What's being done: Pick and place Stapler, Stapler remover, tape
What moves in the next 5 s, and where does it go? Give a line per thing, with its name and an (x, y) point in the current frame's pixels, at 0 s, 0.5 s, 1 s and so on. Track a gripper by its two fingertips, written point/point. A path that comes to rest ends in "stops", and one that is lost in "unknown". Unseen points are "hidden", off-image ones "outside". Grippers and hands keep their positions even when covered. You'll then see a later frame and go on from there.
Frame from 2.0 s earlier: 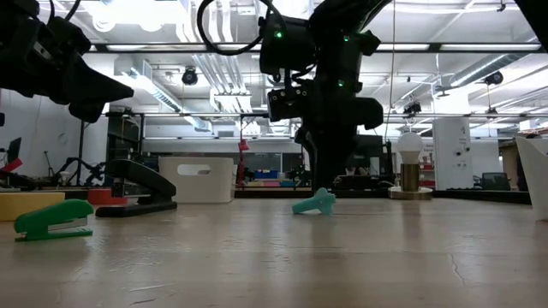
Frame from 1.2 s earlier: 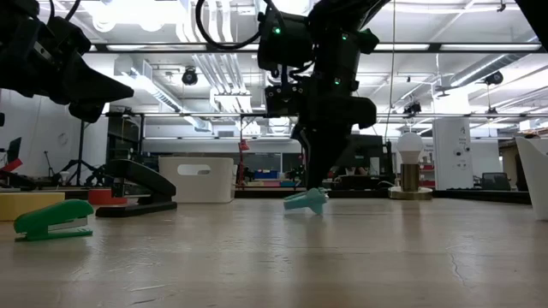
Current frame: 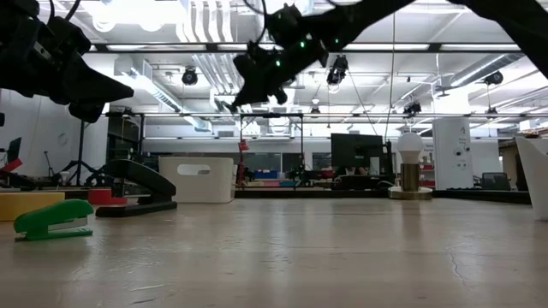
teal staple remover: (225, 105) (223, 142) hidden hidden hidden hidden hidden hidden hidden hidden hidden
robot's right gripper: (231, 104)/(231, 104) (229, 140)/(229, 140) (224, 162)/(225, 162) (226, 167)/(229, 168) (221, 136)/(226, 140) (248, 115)/(250, 121) (268, 102)/(267, 107) (307, 141)/(305, 142) (346, 106)/(344, 108) (461, 116)/(456, 121) outside/(520, 140)

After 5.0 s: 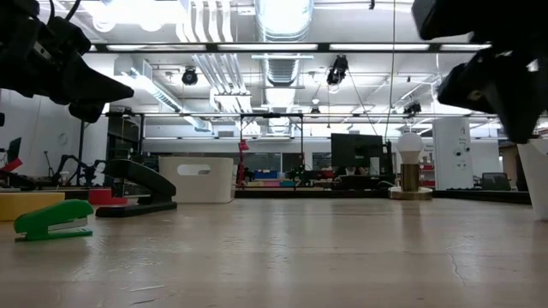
small mint stapler: hidden hidden hidden hidden hidden hidden hidden hidden hidden (310, 134) (257, 119)
robot's right gripper: outside/(525, 139) outside outside outside outside outside outside outside (428, 165)/(427, 166) (304, 118)/(304, 118) (265, 110)/(265, 110)

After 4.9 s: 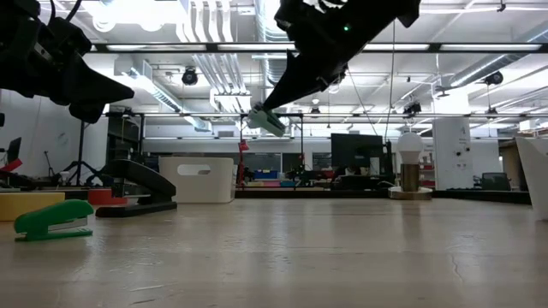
small mint stapler: (266, 121) (233, 114) (220, 147) (210, 174) hidden hidden hidden hidden hidden hidden hidden
robot's right gripper: (268, 107)/(268, 107) (240, 105)/(240, 105) (222, 150)/(222, 150) (220, 167)/(220, 167) (215, 152)/(220, 153) (254, 102)/(256, 105) (327, 79)/(326, 83) (353, 98)/(353, 99) (355, 97)/(355, 97) (366, 49)/(366, 49) (391, 39)/(391, 39)

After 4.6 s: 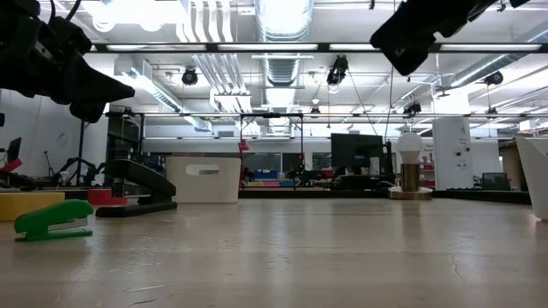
robot's left gripper: (130, 99)/(129, 98) (130, 100)/(129, 98) (130, 100)/(129, 98) (130, 100)/(129, 98) (130, 100)/(129, 98) (137, 87)/(136, 86) (139, 46)/(139, 43) (115, 114)/(123, 109) (110, 153)/(122, 154) (113, 172)/(124, 173) (112, 186)/(118, 188)
robot's right gripper: (373, 44)/(373, 44) (395, 43)/(395, 43) (410, 50)/(410, 50) (430, 44)/(430, 44) (437, 52)/(437, 52) (428, 17)/(428, 17) (423, 19)/(422, 19) (417, 16)/(417, 16) (413, 17)/(413, 17) stops

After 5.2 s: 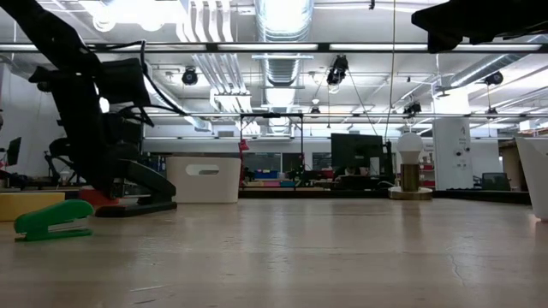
red tape roll: (99, 198) (158, 111) (216, 25) hidden hidden hidden hidden (333, 0) hidden (353, 0) (381, 4)
robot's left gripper: (114, 187)/(117, 188) (145, 145)/(148, 144) (220, 4)/outside outside outside outside outside outside outside outside outside
robot's right gripper: (412, 20)/(412, 20) (411, 15)/(411, 15) (406, 2)/(406, 2) (379, 2)/(376, 10) (353, 2)/(349, 17) outside/(346, 14) outside/(346, 10) outside outside outside outside/(354, 1)

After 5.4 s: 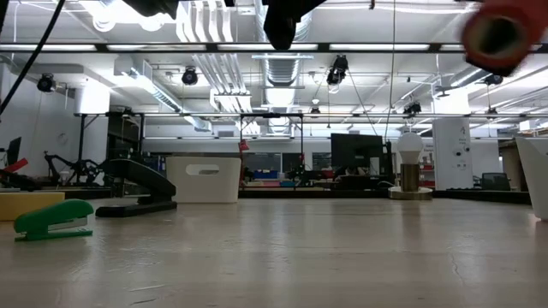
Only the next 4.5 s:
yellow tape roll: (27, 206) (27, 206) (27, 206) (27, 206) (27, 206) (27, 206) (27, 206) (44, 191) (127, 115) (211, 39)
robot's left gripper: outside outside outside outside (199, 82)/(206, 71) (58, 150)/(64, 151) (35, 186)/(42, 188) (42, 194)/(43, 194) (52, 170)/(52, 170) (191, 81)/(192, 77)
robot's right gripper: (480, 51)/(477, 57) outside outside outside outside/(473, 21) outside outside outside outside outside

